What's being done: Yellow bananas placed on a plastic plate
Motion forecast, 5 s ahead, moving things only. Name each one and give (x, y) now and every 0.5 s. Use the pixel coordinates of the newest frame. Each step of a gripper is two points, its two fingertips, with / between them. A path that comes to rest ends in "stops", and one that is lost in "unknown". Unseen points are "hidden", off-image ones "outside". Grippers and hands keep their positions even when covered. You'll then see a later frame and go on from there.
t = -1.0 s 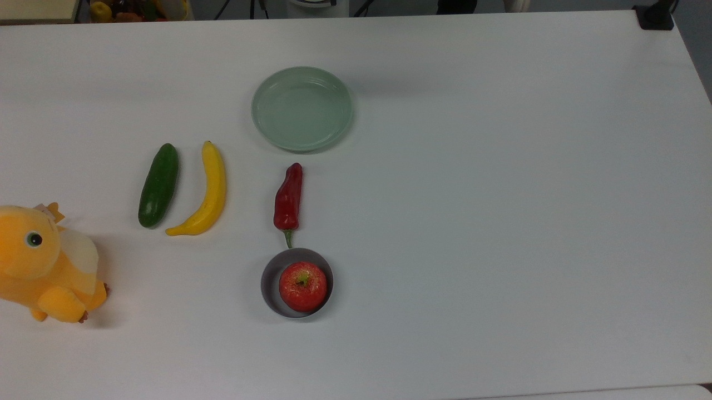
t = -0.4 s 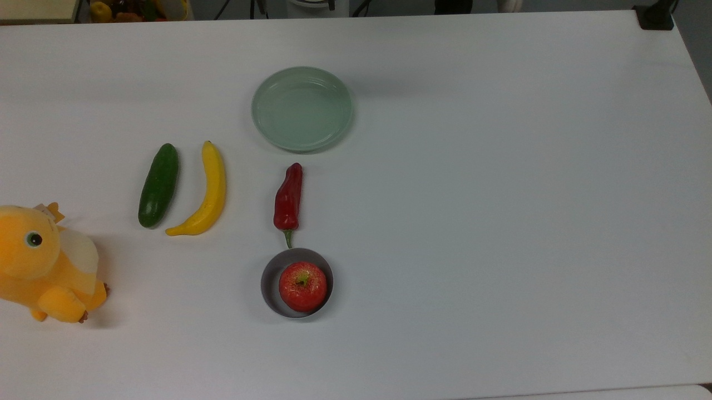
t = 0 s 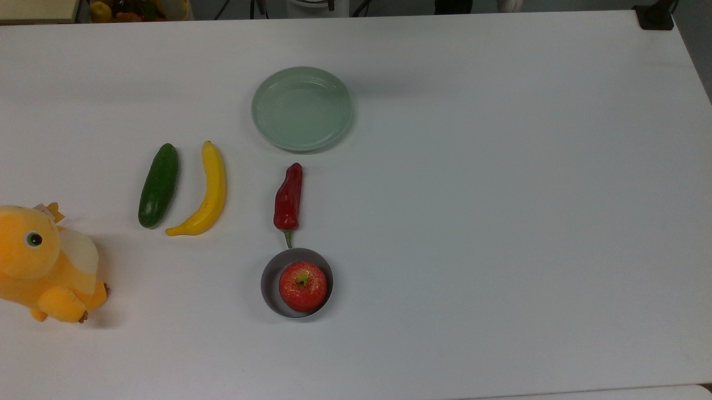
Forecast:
gripper: (266, 8)/(328, 4) (265, 8)/(327, 4) (265, 8)/(327, 4) (265, 10)/(327, 6) (259, 22)/(319, 13) (215, 97)/(274, 90) (201, 155)/(256, 151) (190, 190)/(242, 187) (192, 202)/(242, 199) (193, 204)/(236, 201) (207, 205)/(223, 204)

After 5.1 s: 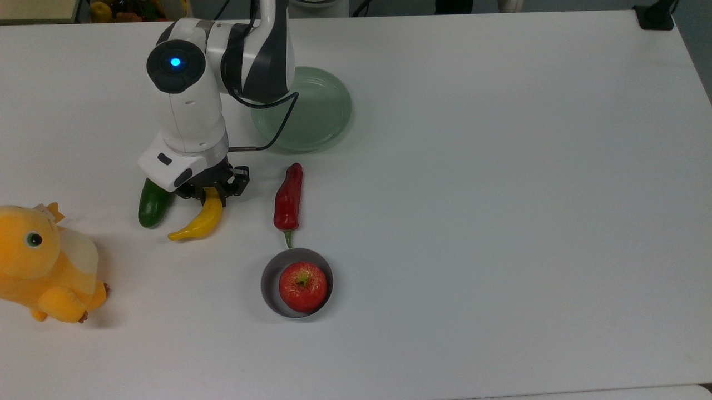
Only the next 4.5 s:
yellow banana: (207, 197) (200, 175) (239, 96) (291, 56) (309, 78) (313, 103) (314, 111) stops
gripper: (207, 205)/(223, 204) (201, 185)/(218, 185) (238, 97)/(256, 96) (290, 54)/(307, 51) (308, 86)/(323, 84) (313, 116)/(328, 115) (309, 121)/(331, 120) (295, 117)/(340, 115) (285, 67)/(339, 67) outside

